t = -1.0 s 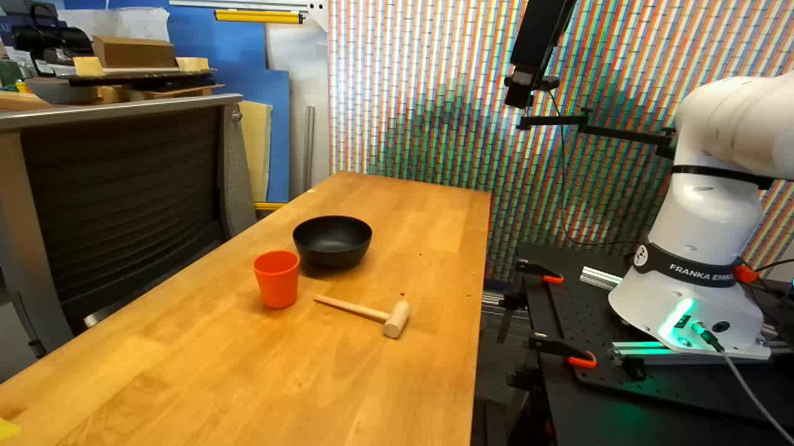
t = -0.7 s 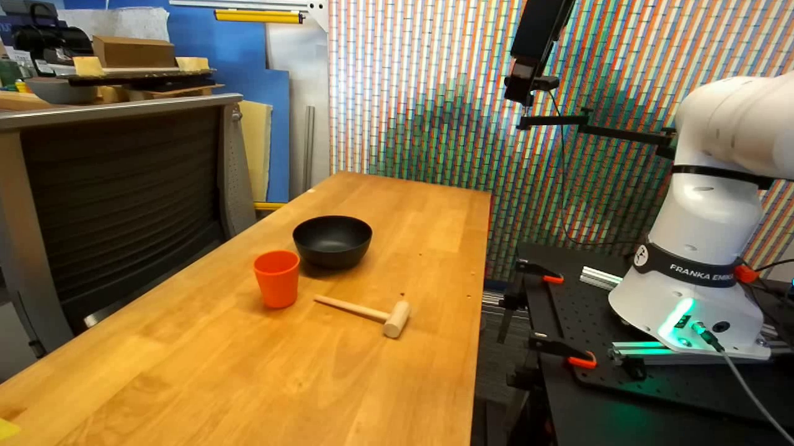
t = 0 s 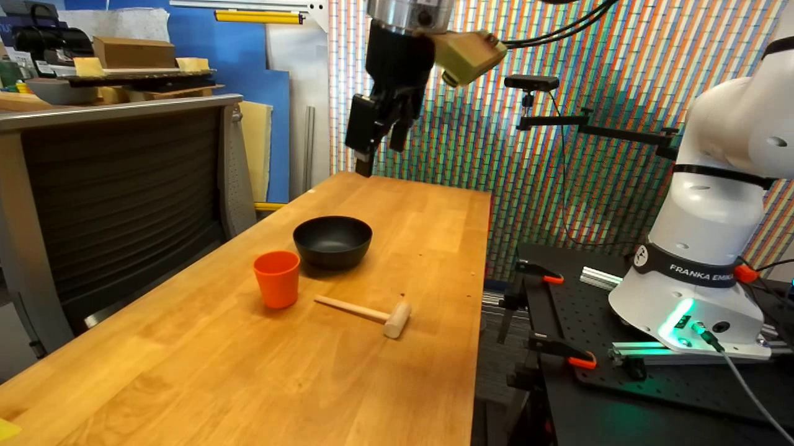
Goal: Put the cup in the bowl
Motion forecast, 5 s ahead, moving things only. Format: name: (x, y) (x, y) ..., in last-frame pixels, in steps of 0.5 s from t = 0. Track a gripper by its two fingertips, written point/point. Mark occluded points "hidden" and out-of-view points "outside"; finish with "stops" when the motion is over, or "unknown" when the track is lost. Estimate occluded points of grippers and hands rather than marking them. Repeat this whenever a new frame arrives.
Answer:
orange plastic cup: (278, 279) (278, 279) (278, 279) (278, 279) (278, 279) (277, 282) (288, 238) (326, 213) (339, 220) (339, 239) (339, 239)
gripper: (394, 149)/(364, 172) (326, 191)/(294, 216) (291, 241)/(258, 271) (283, 250)/(250, 278) (271, 280)/(249, 300) (266, 289)/(263, 292) (275, 246)/(272, 248) (321, 197)/(318, 198) (333, 229)/(331, 231) (332, 233)/(326, 237) (318, 218)/(292, 234)

